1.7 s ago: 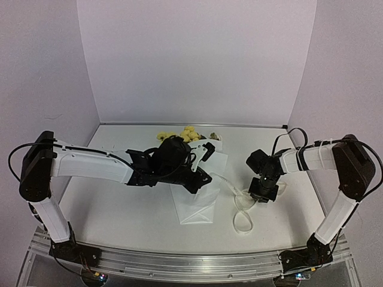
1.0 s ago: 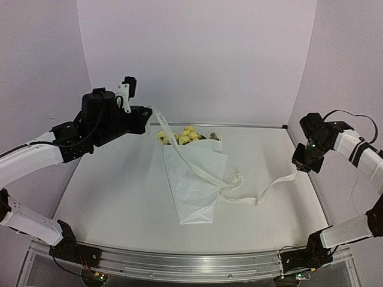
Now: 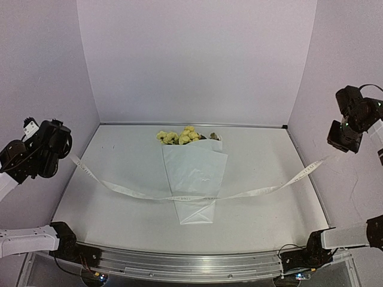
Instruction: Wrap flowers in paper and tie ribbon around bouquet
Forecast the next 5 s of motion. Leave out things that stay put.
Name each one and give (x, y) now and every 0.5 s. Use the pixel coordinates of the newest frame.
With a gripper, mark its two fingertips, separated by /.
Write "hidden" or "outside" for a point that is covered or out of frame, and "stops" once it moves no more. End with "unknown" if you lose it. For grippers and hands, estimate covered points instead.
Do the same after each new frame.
yellow bouquet in white paper: (193, 170) (193, 170) (193, 170) (193, 170) (193, 170) (193, 170) (193, 170) (192, 168) (191, 166) (191, 164) (190, 162)
cream printed ribbon: (199, 198) (200, 205) (200, 211) (200, 212) (200, 212) (200, 212) (200, 212) (200, 211) (200, 210) (201, 213) (202, 216)
left gripper: (69, 152)/(67, 154) (71, 170)/(69, 173) (75, 181)/(72, 183) (87, 160)/(80, 162) (133, 162)/(124, 165) (170, 178)/(162, 182) (178, 187)/(169, 190) (178, 193)/(170, 196) (177, 199)/(171, 202) (175, 199)/(167, 202) (174, 200)/(164, 203)
right gripper: (335, 148)/(338, 150) (329, 167)/(332, 168) (321, 181)/(326, 182) (302, 178)/(317, 184) (260, 182)/(278, 188) (220, 192)/(237, 197) (207, 194)/(220, 200) (206, 192)/(214, 195) (206, 190)/(209, 190) (205, 186)/(208, 187) (204, 182)/(207, 184)

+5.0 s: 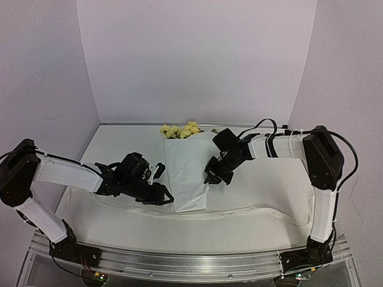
yellow bouquet in white paper: (190, 162) (190, 163) (191, 164) (192, 170) (194, 178) (196, 186) stops
left gripper: (174, 200)/(164, 203) (170, 198)/(161, 202) (169, 197)/(159, 202) (166, 199)/(155, 203) (147, 194)/(132, 204) (122, 186)/(100, 205) (107, 190)/(88, 207) (101, 191)/(87, 204) (101, 189)/(93, 197) (101, 188)/(98, 191) (103, 178)/(101, 181)
right gripper: (204, 182)/(207, 184) (204, 183)/(207, 184) (203, 182)/(206, 184) (203, 190)/(206, 192) (204, 198)/(212, 204) (206, 205)/(220, 217) (233, 208)/(252, 220) (247, 210)/(264, 219) (257, 211)/(267, 217) (265, 212)/(269, 214) (263, 193)/(267, 195)

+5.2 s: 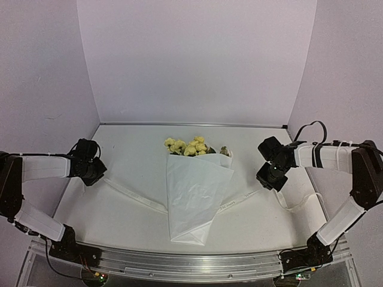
cream printed ribbon: (205, 210) (207, 199) (218, 199) (234, 199) (239, 200) (238, 201) (235, 202) (231, 202) (226, 202) (222, 203) (219, 203)
left gripper: (104, 175)/(102, 178) (109, 167)/(107, 170) (144, 141)/(142, 144) (215, 186)/(213, 188) (244, 201)/(240, 203) (245, 195)/(239, 198) (243, 186)/(234, 189) (224, 185)/(213, 189) (193, 192)/(184, 196) (184, 201)/(178, 205) (180, 203)/(178, 206)
right gripper: (263, 187)/(266, 188) (264, 179)/(268, 181) (261, 183)/(264, 186) (267, 185)/(278, 195) (271, 189)/(286, 201) (274, 193)/(287, 202) (278, 196)/(286, 203) (278, 184)/(282, 188) (269, 163)/(271, 165) (230, 167)/(232, 170) (217, 161)/(219, 164)

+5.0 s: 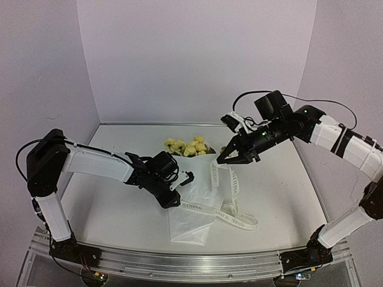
cream printed ribbon: (218, 203) (216, 204) (213, 204) (213, 205) (212, 205) (212, 206) (212, 207) (212, 207) (212, 207) (210, 205) (208, 203)
left gripper: (180, 203)/(178, 206) (180, 195)/(178, 197) (180, 186)/(178, 188) (180, 187)/(178, 189) (181, 188)/(179, 190) stops
right gripper: (217, 160)/(218, 163) (203, 170)/(205, 172) (189, 179)/(191, 182) (193, 181)/(195, 184) (197, 183)/(199, 186) (200, 186)/(203, 188) (200, 192)/(202, 194) (200, 198)/(202, 200) (199, 199)/(201, 201) (193, 189)/(196, 191) (191, 188)/(194, 190)

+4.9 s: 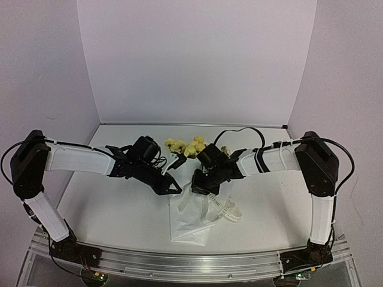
cream printed ribbon: (209, 203) (205, 200) (203, 199) stops
left gripper: (182, 190)/(180, 193) (180, 192)/(178, 195) (181, 195)/(179, 198) (183, 191)/(180, 194) (174, 186)/(170, 189) (177, 194)/(173, 197) (182, 198)/(177, 201) (181, 190)/(173, 198) (180, 188)/(174, 193) (180, 193)/(176, 196) (180, 195)/(176, 198)
right gripper: (191, 189)/(194, 192) (190, 179)/(192, 181) (187, 176)/(190, 178) (186, 178)/(189, 181) (186, 177)/(190, 182) (200, 178)/(208, 182) (212, 183)/(222, 187) (217, 188)/(228, 190) (222, 191)/(233, 193) stops

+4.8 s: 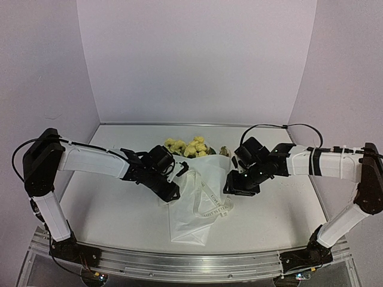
left gripper: (180, 196)/(176, 199) (179, 193)/(175, 196) (179, 192)/(175, 195) (182, 195)/(178, 198) (185, 199)/(180, 202) (184, 200)/(178, 204) (179, 198)/(173, 202) (178, 198)/(172, 203) (178, 193)/(170, 202) (177, 188)/(167, 201) (174, 184)/(164, 198)
right gripper: (223, 193)/(235, 194) (224, 193)/(235, 194) (224, 193)/(235, 195) (225, 194)/(237, 196) (226, 196)/(238, 197) (227, 197)/(239, 198) (229, 199)/(241, 200) (232, 203)/(245, 204) (228, 213)/(238, 216) (223, 217)/(230, 223) (223, 212)/(230, 221)

